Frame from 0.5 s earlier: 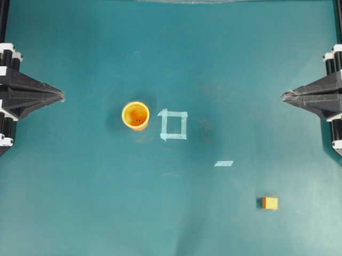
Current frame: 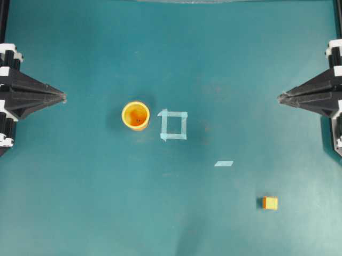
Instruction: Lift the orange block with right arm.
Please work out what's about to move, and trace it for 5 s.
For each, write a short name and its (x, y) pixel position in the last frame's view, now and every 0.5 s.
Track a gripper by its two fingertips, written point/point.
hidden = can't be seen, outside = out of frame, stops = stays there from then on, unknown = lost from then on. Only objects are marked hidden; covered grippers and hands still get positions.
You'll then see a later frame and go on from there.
right gripper: (278, 97)/(278, 101) (278, 115)/(280, 127) (278, 132)/(281, 153) (276, 159)/(278, 184) (273, 181)/(273, 208) (270, 188)/(269, 214) (268, 190)/(267, 214) (268, 195)/(268, 208) (271, 196)/(271, 209) (282, 195)/(281, 209) (292, 194)/(292, 210)

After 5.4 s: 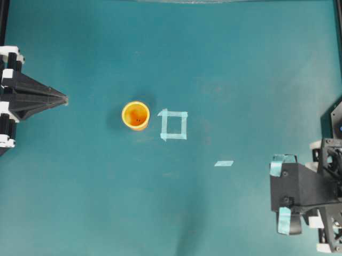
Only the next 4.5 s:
right gripper: (298, 195)/(298, 211) (301, 194)/(301, 211) (301, 194)/(301, 211) (305, 193)/(305, 210) (306, 192)/(306, 209) stops

